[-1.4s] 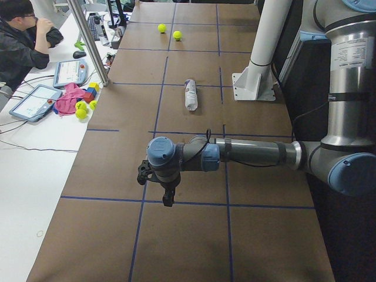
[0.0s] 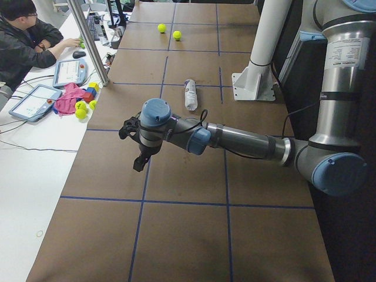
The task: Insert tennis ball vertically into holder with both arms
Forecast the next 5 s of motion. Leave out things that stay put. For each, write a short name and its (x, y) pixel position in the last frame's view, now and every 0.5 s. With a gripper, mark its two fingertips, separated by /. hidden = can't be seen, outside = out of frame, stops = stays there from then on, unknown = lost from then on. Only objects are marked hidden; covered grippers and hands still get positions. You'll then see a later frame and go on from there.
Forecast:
robot's left gripper: (142, 169)/(154, 152) (135, 148)/(151, 136) (141, 117)/(158, 110) (151, 89)/(167, 85) (166, 75)/(181, 72) (178, 70)/(192, 67) (181, 74)/(195, 71) (183, 79)/(197, 79) (184, 81)/(197, 81) (184, 84)/(196, 84) (185, 87)/(198, 88)

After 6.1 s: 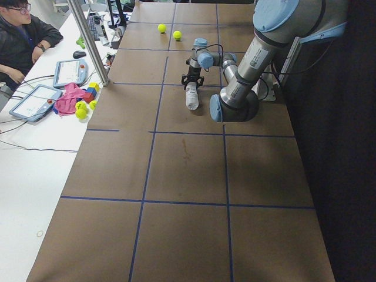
clear tennis ball can: (192, 95) (189, 80) (186, 67) (181, 59) (176, 51) (174, 50) (174, 56) (176, 64) (177, 67) (179, 70) (180, 71)
robot's left gripper: (185, 90)/(196, 91) (184, 72)/(194, 74) (178, 50)/(189, 50) (178, 36)/(189, 34) (173, 37)/(184, 35) (171, 44)/(182, 42) (171, 49)/(182, 47) (171, 53)/(182, 51) (172, 57)/(182, 55) (173, 61)/(184, 57) (174, 63)/(185, 59)

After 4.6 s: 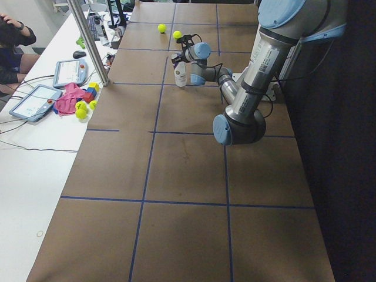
robot's left gripper: (174, 61)/(184, 57) (174, 63)/(185, 59) (174, 64)/(185, 59) (174, 65)/(186, 59) (177, 65)/(189, 60) (178, 66)/(190, 61) (178, 66)/(190, 61) (176, 67)/(187, 62) stops

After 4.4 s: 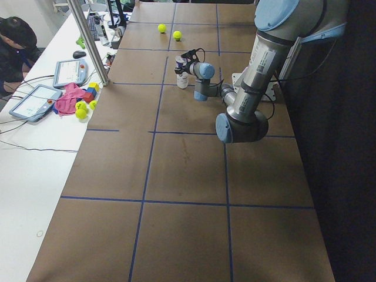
yellow tennis ball: (177, 36) (177, 36) (177, 36) (177, 36) (177, 36) (177, 36) (177, 36) (177, 36) (177, 36) (177, 35) (177, 28)
robot's right gripper: outside outside outside outside (185, 9)/(181, 5) (178, 22)/(174, 17) (176, 31)/(172, 26) (178, 37)/(174, 31) (180, 39)/(176, 34) (179, 39)/(176, 36) (178, 33)/(176, 29)

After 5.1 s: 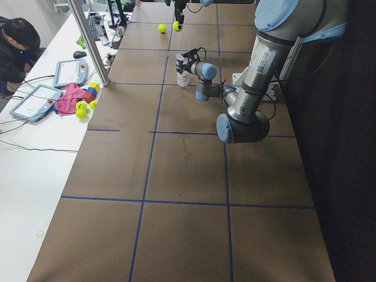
yellow tennis ball: (177, 26) (178, 31) (179, 35) (179, 38) (178, 41) (177, 44) (178, 46) (180, 56) (183, 73) (184, 82) (184, 82)
robot's right gripper: (179, 31)/(177, 27) (182, 32)/(181, 29) (183, 37)/(182, 34) (178, 43)/(178, 39) (177, 44)/(176, 40) (178, 49)/(177, 44) (179, 51)/(178, 46) (180, 52)/(179, 45) (181, 50)/(180, 44) (176, 42)/(174, 35) (166, 27)/(163, 20)

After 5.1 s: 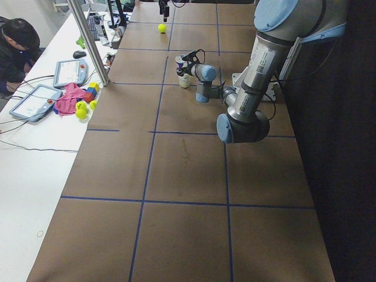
yellow tennis ball: (162, 28) (162, 28) (162, 28) (162, 28) (162, 28) (161, 28) (159, 26) (157, 25) (161, 26) (173, 29) (180, 33)
robot's right gripper: (165, 24)/(161, 17) (160, 18)/(155, 12) (158, 23)/(153, 18) (164, 26)/(159, 21) (166, 29)/(160, 24) (167, 32)/(162, 26) (166, 32)/(162, 28) (161, 30)/(157, 27) (162, 31)/(160, 28) (176, 33)/(175, 29) (187, 39)/(186, 36)

